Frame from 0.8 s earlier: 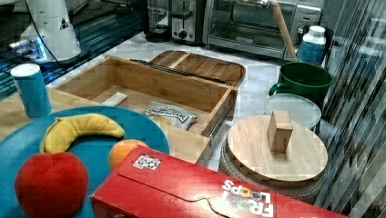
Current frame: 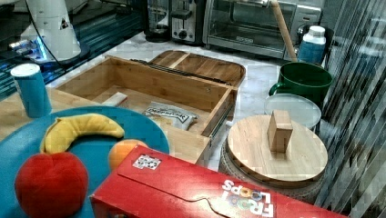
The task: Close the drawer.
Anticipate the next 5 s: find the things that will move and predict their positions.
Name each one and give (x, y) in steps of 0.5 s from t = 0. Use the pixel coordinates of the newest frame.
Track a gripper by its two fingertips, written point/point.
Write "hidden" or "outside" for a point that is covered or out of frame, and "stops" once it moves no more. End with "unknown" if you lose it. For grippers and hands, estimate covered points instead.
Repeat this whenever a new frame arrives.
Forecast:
wooden drawer with black handle: (151, 100) (151, 100) (151, 100) (151, 100) (151, 100) (151, 100) (151, 100) (146, 104) (138, 111) (125, 122) (115, 131)
black robot gripper: outside outside outside outside (210, 51)/(212, 49) (203, 61)/(206, 60) (197, 71)/(199, 70) (189, 78)/(191, 77) (180, 84)/(183, 83) (170, 93)/(173, 92) (162, 103)/(165, 101)

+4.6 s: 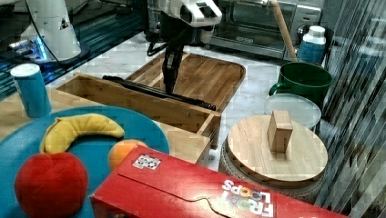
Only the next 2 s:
wooden drawer with black handle: (122, 125) (113, 133) (104, 142) (101, 145) (101, 145)
black robot gripper: (168, 95)/(171, 93) (161, 105)/(163, 103) (153, 115)/(156, 113) (150, 119)/(153, 117) (150, 119)/(153, 117)

